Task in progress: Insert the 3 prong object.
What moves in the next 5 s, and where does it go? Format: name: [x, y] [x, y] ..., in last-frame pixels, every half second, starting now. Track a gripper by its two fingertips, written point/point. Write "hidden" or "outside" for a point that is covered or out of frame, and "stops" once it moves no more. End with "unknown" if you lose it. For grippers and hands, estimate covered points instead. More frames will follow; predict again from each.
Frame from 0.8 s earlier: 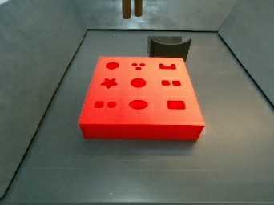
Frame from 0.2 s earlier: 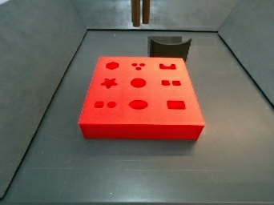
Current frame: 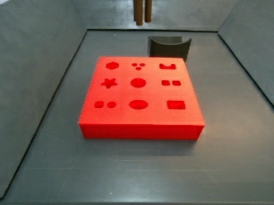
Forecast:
brown three-prong peg: [143, 3] [141, 2] [137, 13] [137, 23] [143, 32] [144, 32] [146, 30] [143, 38] [140, 46] [140, 50] [140, 57]
robot gripper: outside outside [128, 6]/[147, 1] [130, 16]/[148, 12] [136, 28]/[153, 24] [137, 28]/[155, 25] [139, 26]/[157, 21] [136, 34]/[153, 30] [133, 43]/[150, 39] [133, 47]/[150, 44] [133, 55]/[150, 51]

